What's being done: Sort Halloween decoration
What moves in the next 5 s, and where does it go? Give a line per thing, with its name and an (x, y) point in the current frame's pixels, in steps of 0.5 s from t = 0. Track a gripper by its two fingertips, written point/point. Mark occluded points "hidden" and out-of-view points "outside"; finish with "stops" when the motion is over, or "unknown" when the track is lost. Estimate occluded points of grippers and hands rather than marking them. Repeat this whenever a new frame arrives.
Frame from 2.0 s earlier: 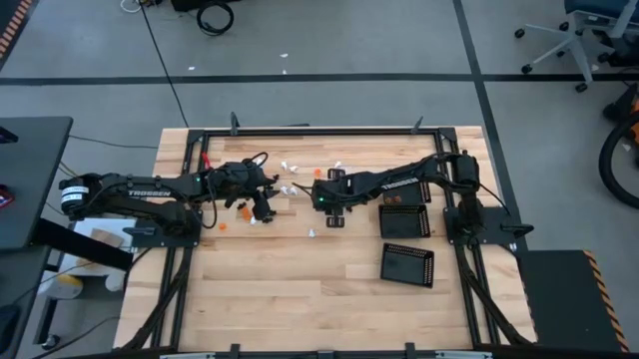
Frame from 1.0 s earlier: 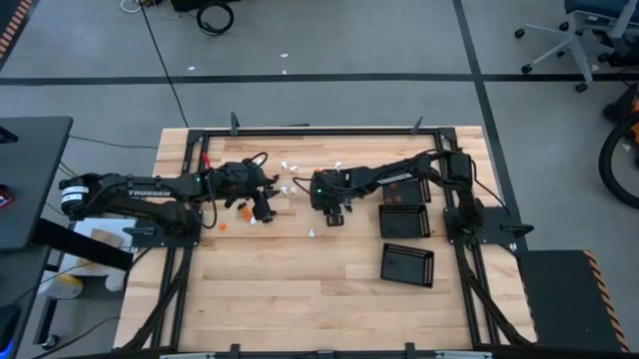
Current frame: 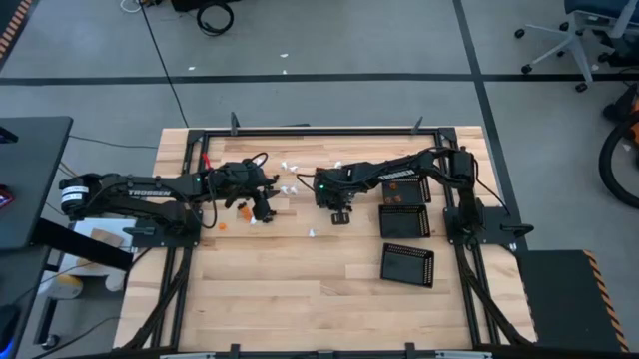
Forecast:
robot's right gripper: (330, 207)/(330, 203) (334, 207)/(334, 204) (348, 210)/(348, 207) (373, 213)/(373, 210) (390, 219)/(391, 216) (390, 224)/(392, 219) (370, 198)/(372, 192) (340, 182)/(342, 175) (337, 169)/(338, 158) (339, 171)/(340, 160) (336, 182)/(336, 174)

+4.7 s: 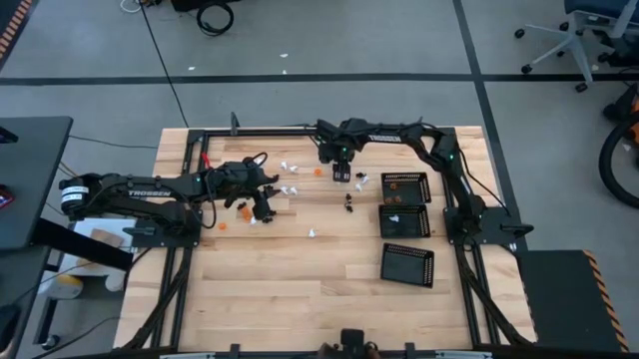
robot's right gripper: (338, 174)/(339, 164) (335, 188)/(334, 181) (332, 191)/(332, 184) (339, 192)/(338, 184) (341, 194)/(340, 186) (333, 198)/(331, 190) (329, 199)/(325, 191) (331, 200)/(327, 193) (330, 200)/(329, 197) (333, 202)/(332, 199) (353, 212)/(353, 209)

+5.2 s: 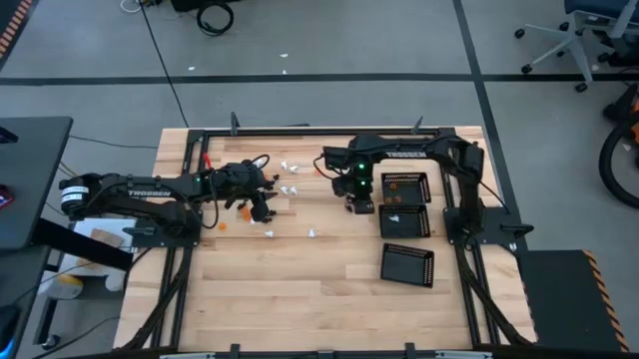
robot's right gripper: (360, 213)/(360, 210) (395, 223)/(396, 219) (395, 217)/(397, 210) (354, 185)/(356, 177) (357, 190)/(360, 178) (356, 192)/(358, 183) (355, 195)/(356, 190) (352, 189)/(353, 184) (351, 183)/(353, 178) (349, 197)/(349, 192) (335, 203)/(334, 196)

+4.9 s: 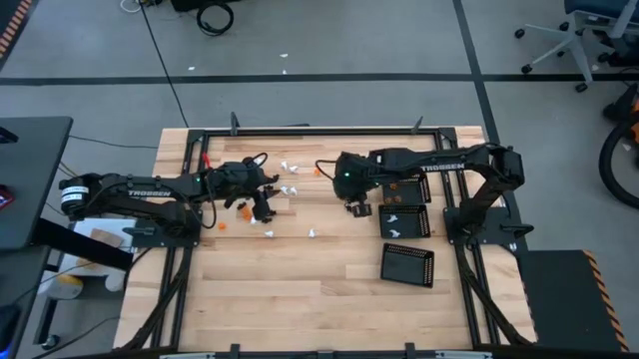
robot's right gripper: (342, 196)/(341, 190) (307, 234)/(305, 222) (299, 233)/(299, 221) (299, 233)/(300, 213) (300, 240)/(300, 224) (301, 235)/(301, 230) (302, 233)/(302, 230) (302, 232)/(302, 230) (308, 225)/(308, 223) (338, 224)/(338, 221) (379, 222)/(379, 220)

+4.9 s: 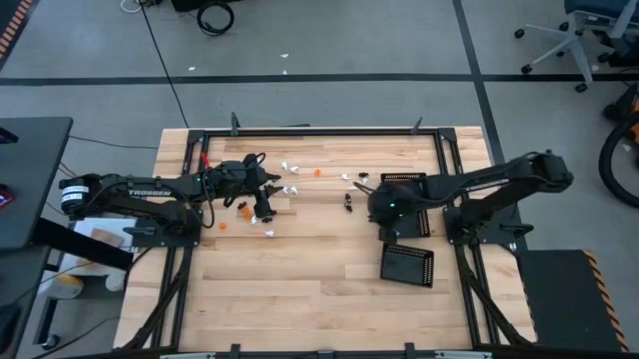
robot's right gripper: (371, 222)/(371, 219) (387, 224)/(389, 218) (347, 203)/(349, 196) (344, 209)/(349, 198) (348, 209)/(350, 203) (352, 206)/(352, 206) (352, 217)/(351, 211) (353, 219)/(352, 209) (356, 217)/(355, 210) (355, 215)/(355, 214) (359, 232)/(359, 230)

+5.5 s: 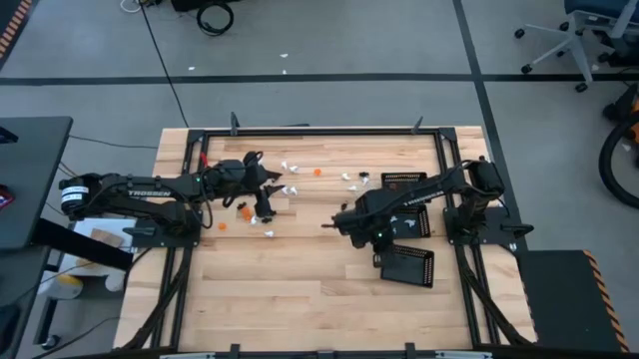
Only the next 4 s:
robot's left gripper: (282, 176)/(285, 185) (283, 174)/(286, 184) (283, 174)/(286, 184) (277, 188)/(280, 197) (269, 182)/(274, 190) stops
robot's right gripper: (388, 256)/(388, 254) (400, 268)/(400, 260) (385, 245)/(385, 237) (350, 225)/(349, 218) (310, 205)/(310, 198) (284, 192)/(286, 183) (286, 193)/(290, 184) (288, 196)/(289, 193) (295, 200)/(296, 197)

